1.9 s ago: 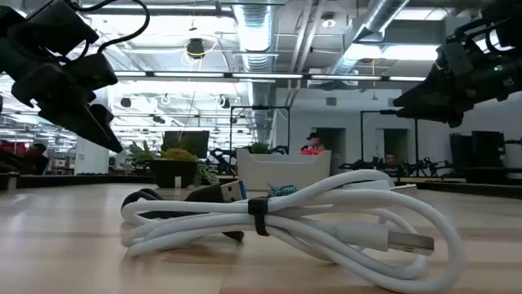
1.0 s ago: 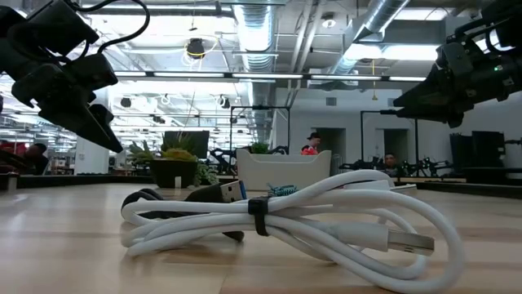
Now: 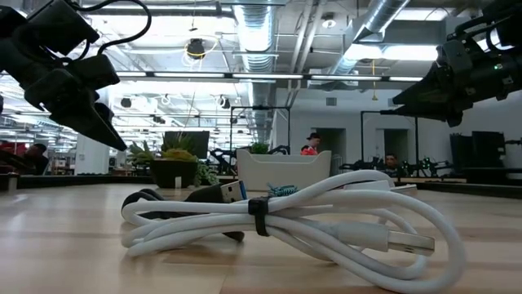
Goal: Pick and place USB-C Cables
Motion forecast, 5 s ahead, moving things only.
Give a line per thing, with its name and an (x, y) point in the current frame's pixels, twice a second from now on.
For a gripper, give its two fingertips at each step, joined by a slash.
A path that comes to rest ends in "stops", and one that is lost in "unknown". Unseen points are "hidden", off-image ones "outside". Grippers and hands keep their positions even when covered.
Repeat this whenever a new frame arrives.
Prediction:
robot's left gripper: (124, 148)/(114, 143) (124, 148)/(115, 144) (137, 136)/(134, 124) (162, 88)/(170, 67) (160, 86)/(170, 67) (167, 72)/(172, 50) (166, 74)/(171, 52) (168, 93)/(176, 72) (173, 75)/(180, 53) (174, 77)/(180, 55) (188, 89)/(193, 66)
robot's right gripper: (392, 102)/(395, 114) (391, 97)/(394, 109) (389, 91)/(393, 107) (384, 50)/(385, 68) (359, 59)/(363, 69) (371, 125)/(382, 130) (341, 168)/(364, 176) (311, 184)/(336, 187) (308, 181)/(334, 182) (316, 199)/(342, 197) (311, 174)/(334, 175)

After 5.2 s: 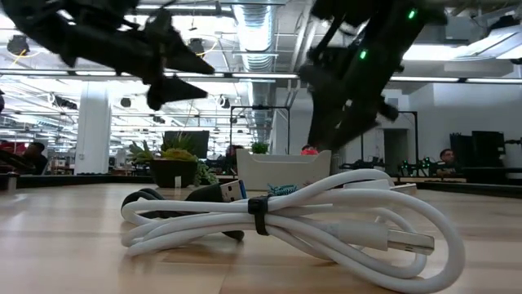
teal coiled cable: (282, 192) (282, 192) (282, 192) (282, 192) (282, 192) (282, 192) (282, 192) (273, 190) (269, 178) (242, 65) (238, 26)
robot's left gripper: (210, 95)/(217, 75) (243, 157)/(263, 147) (258, 172)/(282, 169) (257, 176)/(282, 171) (259, 170)/(285, 165) (264, 177)/(290, 173) (270, 195)/(294, 191) (269, 198)/(275, 198) (268, 179)/(268, 179) (257, 64)/(257, 64) outside
robot's right gripper: (313, 144)/(335, 148) (342, 88)/(362, 98) (349, 87)/(368, 96) (350, 87)/(369, 95) (350, 87)/(369, 95) (350, 84)/(369, 93) (349, 84)/(369, 93) (350, 84)/(369, 93) (349, 83)/(369, 94) (349, 37)/(364, 52) outside

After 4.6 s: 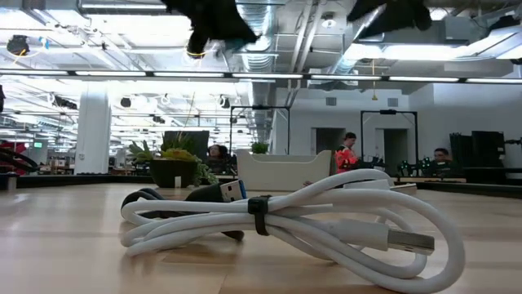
teal coiled cable: (237, 42) (239, 22) (242, 8) (250, 16) (257, 23) (262, 27) (271, 51) (287, 97) (286, 128) (285, 147) (290, 153)
robot's left gripper: (256, 37)/(256, 37) outside outside (272, 9)/(272, 7) (272, 10)/(272, 8) (273, 18)/(273, 17) (273, 55)/(276, 38) (269, 63)/(273, 44) (253, 34)/(254, 12) (236, 21)/outside (235, 27)/(237, 6)
robot's right gripper: (348, 20)/(360, 36) outside outside/(302, 3) outside/(273, 10) outside/(266, 9) (265, 9)/(265, 9) (279, 30)/(280, 31) (282, 81)/(282, 81) (276, 129)/(276, 129) (288, 158)/(288, 158) (290, 162)/(291, 161)

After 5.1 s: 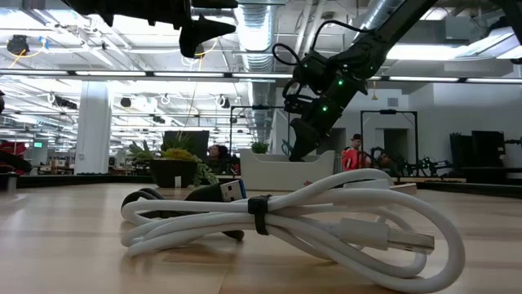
white plastic bin: (287, 170) (297, 170) (298, 169) (299, 169) (297, 170) stops
robot's left gripper: (235, 28)/(238, 7) (235, 29)/(238, 8) (234, 33)/(237, 13) (234, 34)/(237, 14) (232, 40)/(236, 22) (225, 62)/(228, 45) (188, 71)/(172, 51) (188, 48)/(167, 25) (184, 96)/(154, 81) (160, 184)/(99, 168) (175, 176)/(115, 164)
robot's right gripper: (291, 163)/(291, 162) (282, 185)/(283, 184) (280, 187)/(282, 186) (276, 184)/(280, 182) (263, 159)/(268, 158) (285, 127)/(290, 128) (346, 30)/(350, 39) outside (423, 5)/(421, 22) (401, 18)/(402, 31) (329, 26)/(327, 40)

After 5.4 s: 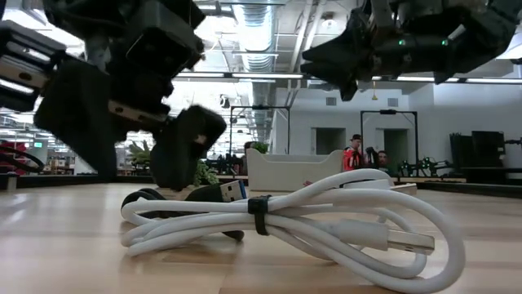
black USB cable: (186, 208) (186, 208) (185, 202) (205, 183) (236, 103) (242, 33) (234, 21) (259, 31) (265, 35) (261, 36) (259, 34)
white bundled USB cable: (294, 230) (294, 230) (283, 231) stops
robot's left gripper: (179, 189)/(116, 179) (161, 203)/(122, 199) (149, 215)/(142, 215) (166, 191)/(166, 191) (211, 115)/(211, 115) (227, 50)/(227, 50) (228, 28)/(228, 28) (264, 39)/(264, 39) (258, 51)/(258, 51) stops
robot's right gripper: (303, 57)/(301, 71) (301, 62)/(299, 75) (300, 61)/(298, 74) (299, 66)/(298, 77) (295, 59)/(295, 70) (293, 57)/(293, 67) (291, 49)/(291, 60) (291, 53)/(292, 65) (279, 48)/(282, 61) (271, 40)/(275, 53) (264, 46)/(266, 60)

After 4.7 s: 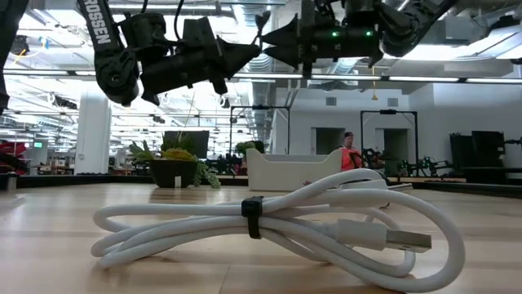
black USB cable: (259, 35) (259, 34) (259, 33) (259, 33) (263, 34) (273, 36) (274, 40) (276, 49) (290, 83) (289, 129) (287, 142)
robot's left gripper: (259, 48)/(259, 48) (259, 48)/(259, 48) (259, 48)/(259, 48) (259, 48)/(259, 48) (263, 49)/(263, 49) (273, 50)/(273, 50) (273, 52)/(273, 52) (271, 68)/(272, 58) (272, 88)/(272, 71) (273, 81)/(270, 64) (269, 79)/(266, 62)
robot's right gripper: (261, 40)/(264, 53) (272, 46)/(274, 60) (269, 24)/(269, 40) (265, 25)/(265, 41) (265, 23)/(265, 40) (265, 25)/(265, 41) (265, 45)/(266, 45) (268, 54)/(268, 54) (285, 93)/(285, 93) (284, 139)/(284, 139) (286, 151)/(286, 151)

